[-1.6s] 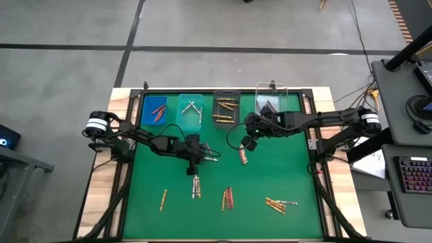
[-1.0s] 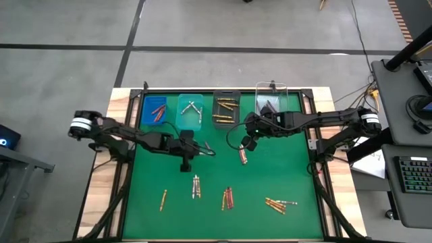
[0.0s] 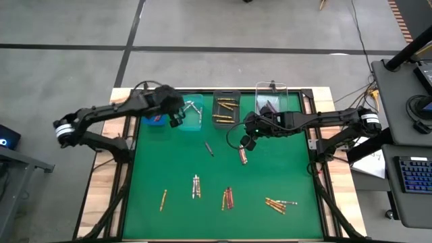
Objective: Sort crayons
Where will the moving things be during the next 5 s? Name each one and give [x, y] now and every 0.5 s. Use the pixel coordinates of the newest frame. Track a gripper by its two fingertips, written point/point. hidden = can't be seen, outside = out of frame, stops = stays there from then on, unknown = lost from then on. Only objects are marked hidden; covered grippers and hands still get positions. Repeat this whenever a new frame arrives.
robot's left gripper: [179, 106]/[179, 106] [182, 108]/[182, 108] [183, 105]/[183, 105] [183, 104]/[184, 105] [185, 103]/[186, 105] [190, 108]/[191, 111] [188, 113]/[189, 115] [187, 111]/[188, 113] [191, 118]/[192, 120] [204, 140]/[204, 143] [207, 146]/[206, 148]
robot's right gripper: [245, 129]/[246, 127] [245, 129]/[246, 127] [245, 129]/[246, 127] [245, 129]/[246, 127] [245, 129]/[246, 127] [243, 129]/[245, 128] [232, 140]/[234, 138] [231, 157]/[232, 155] [249, 164]/[251, 162] [259, 160]/[260, 158] [258, 142]/[259, 140]

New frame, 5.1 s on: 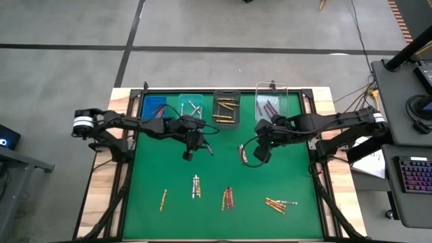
purple crayon: [209, 148] [209, 148] [210, 149] [210, 150] [214, 150] [213, 136] [211, 130] [214, 128] [217, 127] [219, 127] [225, 119]
robot's left gripper: [209, 145]/[208, 147] [209, 145]/[207, 149] [208, 147]/[206, 150] [206, 149]/[206, 149] [213, 149]/[213, 149] [212, 137]/[212, 137] [211, 131]/[211, 131] [211, 131]/[211, 131] [217, 128]/[217, 128] [217, 128]/[217, 128] [215, 124]/[215, 130]
robot's right gripper: [257, 141]/[259, 139] [257, 141]/[258, 138] [257, 141]/[258, 138] [256, 139]/[258, 137] [248, 141]/[249, 138] [230, 143]/[231, 141] [219, 138]/[220, 136] [215, 133]/[217, 126] [214, 130]/[217, 124] [216, 126]/[216, 125] [220, 121]/[220, 120]

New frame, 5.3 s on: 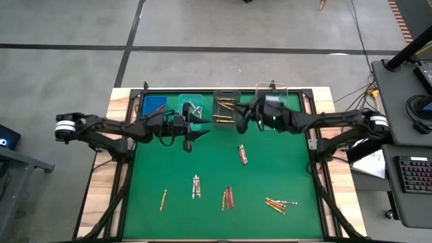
purple crayon: [236, 106] hidden [262, 110] [262, 111] [263, 112] hidden [263, 112] stops
robot's left gripper: [210, 122]/[210, 129] [204, 120]/[204, 127] stops
robot's right gripper: [232, 105]/[233, 105] [263, 89]/[263, 89] [266, 105]/[266, 105] [262, 105]/[266, 104] [259, 97]/[263, 96] [243, 119]/[245, 116] [254, 158]/[255, 154] [275, 190]/[275, 186] [292, 208]/[293, 204] [292, 205]/[292, 202] [292, 200]/[292, 200]

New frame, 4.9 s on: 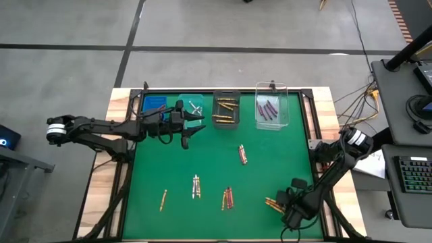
white crayon: hidden [275, 178] [244, 149] [216, 140] [213, 134] [209, 129] [206, 124] [194, 113] stops
robot's left gripper: [205, 118]/[206, 125] [205, 118]/[206, 125] [206, 121]/[206, 128] [210, 128]/[209, 135] [210, 130]/[209, 137] [209, 132]/[209, 133] [207, 122]/[207, 122] [193, 101]/[193, 101] [190, 105]/[190, 105] [190, 108]/[190, 108] [187, 105]/[189, 107]
robot's right gripper: [292, 202]/[292, 202] [280, 182]/[280, 182] [246, 152]/[246, 152] [217, 141]/[217, 141] [210, 137]/[210, 137] [209, 136]/[210, 135] [211, 128]/[214, 122] [213, 123]/[216, 117] stops

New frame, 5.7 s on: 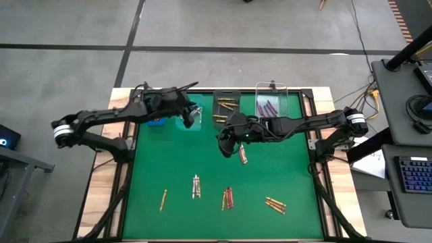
yellow crayon: [276, 202] [276, 202] [276, 202] [276, 202] hidden hidden [276, 202] [276, 202] hidden hidden [256, 175]
robot's left gripper: [196, 104]/[197, 106] [191, 112]/[192, 114] [190, 113]/[191, 115] [190, 112]/[191, 115] [190, 111]/[191, 114] [190, 111]/[191, 114] [190, 111]/[191, 113] stops
robot's right gripper: [216, 136]/[219, 132] [225, 155]/[227, 153] [248, 168]/[250, 165] [269, 188]/[269, 185] [275, 204]/[276, 201] [278, 202]/[278, 199] [279, 202]/[279, 199] [278, 203]/[278, 200] [278, 198]/[279, 196] [277, 195]/[277, 195] [256, 177]/[256, 177]

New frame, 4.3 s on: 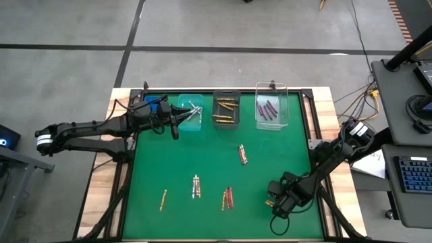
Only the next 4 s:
yellow crayon: hidden [256, 175] [243, 142] [228, 107] [225, 106] stops
robot's left gripper: [191, 110]/[191, 113] [191, 108]/[191, 111] [189, 107]/[190, 109] [183, 104]/[184, 107] [183, 103]/[184, 106] [183, 103]/[184, 106] [184, 106]/[185, 108] [185, 117]/[185, 119] [187, 143]/[188, 144]
robot's right gripper: [277, 196]/[277, 195] [269, 191]/[269, 191] [235, 148]/[235, 148] [221, 99]/[221, 99] [225, 95]/[225, 95] [225, 97]/[225, 96] [224, 98]/[226, 95] [223, 98]/[225, 95] [222, 106]/[224, 103]

